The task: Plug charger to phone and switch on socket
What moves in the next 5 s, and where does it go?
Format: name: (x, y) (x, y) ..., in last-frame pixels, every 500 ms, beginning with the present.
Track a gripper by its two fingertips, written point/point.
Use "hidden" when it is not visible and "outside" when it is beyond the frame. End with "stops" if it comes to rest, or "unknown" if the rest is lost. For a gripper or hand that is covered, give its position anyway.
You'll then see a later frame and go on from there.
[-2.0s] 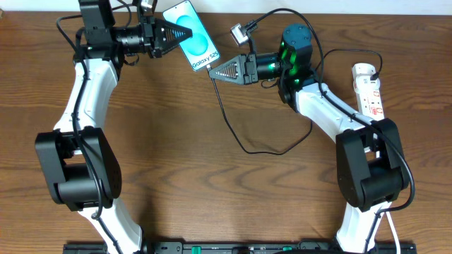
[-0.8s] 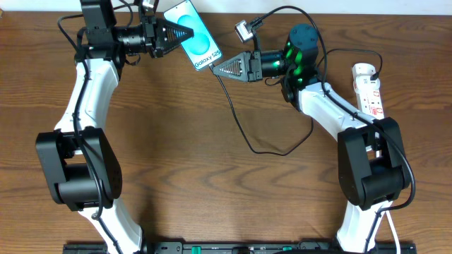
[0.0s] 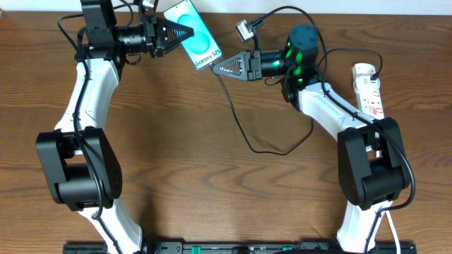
phone with turquoise screen: (193, 35) (193, 35) (193, 35) (190, 35) (183, 35) (176, 35) (172, 40) (175, 68) (178, 96) (180, 111) (182, 127)
black charger cable: (304, 139) (304, 139) (304, 139) (303, 139) (301, 138) (298, 138) (296, 138) (301, 145) (306, 152) (307, 157) (308, 163)
robot's left gripper: (193, 34)/(193, 33) (193, 34)/(193, 33) (193, 34)/(193, 33) (200, 38)/(200, 38) (192, 37)/(192, 36) (170, 33)/(170, 32) (171, 34)/(171, 33) (180, 74)/(181, 73) (174, 94)/(175, 93) (177, 117)/(178, 117) (179, 125)/(180, 124)
robot's right gripper: (215, 69)/(215, 69) (214, 66)/(214, 66) (214, 65)/(214, 65) (214, 57)/(215, 58) (215, 55)/(217, 56) (243, 50)/(250, 62) (266, 79)/(292, 94) (284, 63)/(320, 73) (288, 84)/(327, 92) stops

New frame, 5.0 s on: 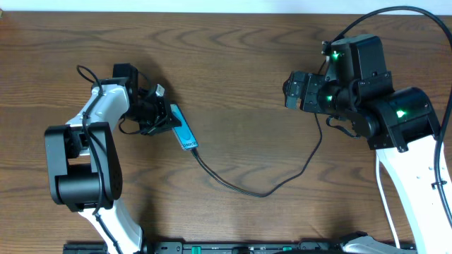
black charger cable: (308, 163) (310, 167) (312, 170) stops
robot's left gripper: (179, 125)/(180, 124) (178, 127)/(181, 124) (175, 130)/(184, 123) (174, 132)/(184, 125) (170, 126)/(185, 116) (149, 99)/(175, 91) (133, 101)/(165, 98) (125, 111)/(157, 105) (118, 112)/(151, 104) stops
robot's right gripper: (285, 86)/(325, 92) (285, 86)/(325, 93) (285, 86)/(325, 93) (285, 86)/(325, 93) (292, 90)/(334, 97) (336, 89)/(376, 105) (410, 81)/(439, 110) (381, 80)/(391, 105) (397, 62)/(418, 80) (377, 73)/(394, 90) (361, 68)/(380, 82)

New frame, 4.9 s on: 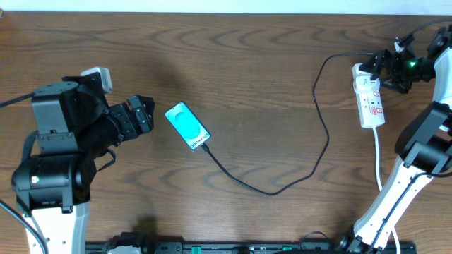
robot's right gripper: (361, 68)/(380, 82) (362, 70)/(381, 85) (362, 72)/(382, 88) (361, 74)/(381, 90) (358, 74)/(378, 90) (358, 74)/(378, 89) (357, 75)/(377, 91) (356, 76)/(377, 91) stops

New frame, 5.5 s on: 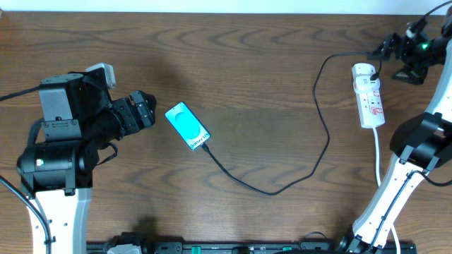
robot's left gripper: (121, 109)/(154, 100) (121, 109)/(154, 100) (121, 109)/(154, 100) (121, 109)/(154, 100) (121, 109)/(154, 100) (120, 116)/(153, 106) (115, 146)/(152, 142) (111, 131)/(147, 132) (122, 146)/(154, 144) (125, 151)/(155, 148) (125, 152)/(155, 148)
robot's right gripper: (370, 57)/(393, 75) (391, 36)/(419, 53) (355, 33)/(402, 33) (337, 41)/(389, 36) stops

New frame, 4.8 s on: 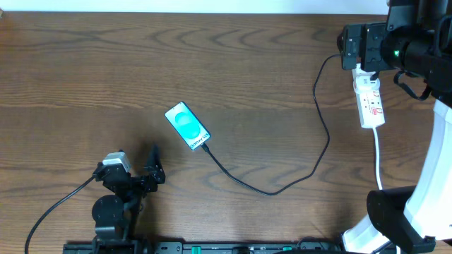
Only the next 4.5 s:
robot's right gripper: (339, 41)/(391, 36) (339, 41)/(391, 36) (331, 24)/(381, 19) (335, 62)/(384, 56) (322, 131)/(363, 127) (315, 149)/(351, 146) stops

